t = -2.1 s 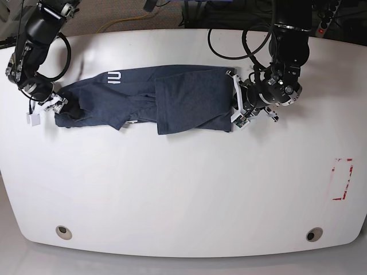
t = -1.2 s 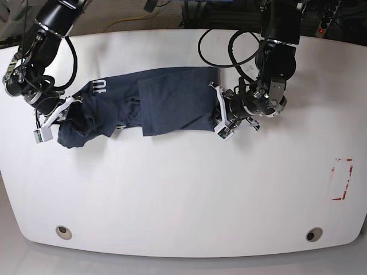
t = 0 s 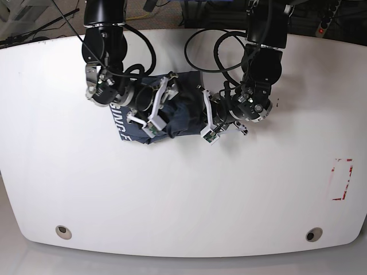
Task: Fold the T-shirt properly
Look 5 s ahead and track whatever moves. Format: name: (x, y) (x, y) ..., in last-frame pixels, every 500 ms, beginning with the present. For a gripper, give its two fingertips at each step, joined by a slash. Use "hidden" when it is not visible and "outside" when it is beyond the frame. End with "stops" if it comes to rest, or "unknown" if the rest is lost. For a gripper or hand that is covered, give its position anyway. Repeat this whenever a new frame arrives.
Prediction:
navy T-shirt with white lettering: (159, 107) (159, 107) (166, 105) (175, 102) (177, 100) (180, 98) (181, 98) (181, 100) (182, 104) (186, 113) (192, 119)
robot's left gripper: (204, 116)/(203, 115) (205, 119)/(204, 118) (218, 129)/(217, 129) (237, 132)/(236, 131) (192, 127)/(192, 126) (186, 110)/(186, 109) (222, 121)/(222, 120) (216, 120)/(215, 119) (191, 86)/(191, 85) (211, 119)/(211, 118) (220, 149)/(220, 148)
robot's right gripper: (186, 108)/(168, 121) (188, 111)/(165, 131) (182, 94)/(161, 113) (199, 85)/(180, 108) (159, 126)/(139, 141) (156, 123)/(151, 126) (150, 123)/(144, 126) (141, 145)/(135, 150) (138, 135)/(133, 137) (134, 115)/(129, 119) (159, 98)/(153, 103)

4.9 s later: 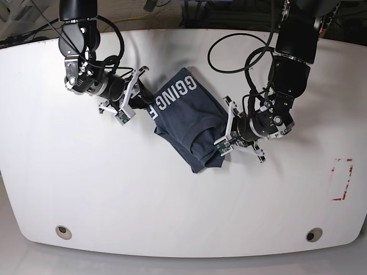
navy T-shirt with white lettering: (190, 119) (195, 119) (202, 119) (214, 121) (214, 121) (277, 128) (345, 114) (359, 110) stops
robot's left gripper: (222, 142)/(222, 141) (236, 152)/(235, 151) (236, 134)/(235, 133) (239, 147)/(221, 134) (224, 132)/(204, 118) (286, 140)/(265, 132) (363, 124)/(344, 116) outside/(349, 143) (295, 159)/(272, 150) (270, 103)/(246, 96) (273, 27)/(249, 21)
robot's right gripper: (150, 103)/(145, 107) (146, 119)/(140, 123) (176, 101)/(171, 106) (207, 94)/(203, 100) (166, 113)/(160, 117) (157, 118)/(151, 122) (150, 120)/(144, 125) (141, 121)/(134, 126) (122, 135)/(115, 138) (108, 97)/(101, 99) (105, 37)/(98, 39)

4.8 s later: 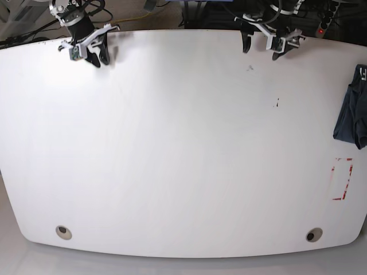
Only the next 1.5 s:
robot's left gripper: (273, 57)/(248, 50) outside outside outside
robot's right gripper: (105, 62)/(98, 64) (110, 5)/(104, 7) outside outside

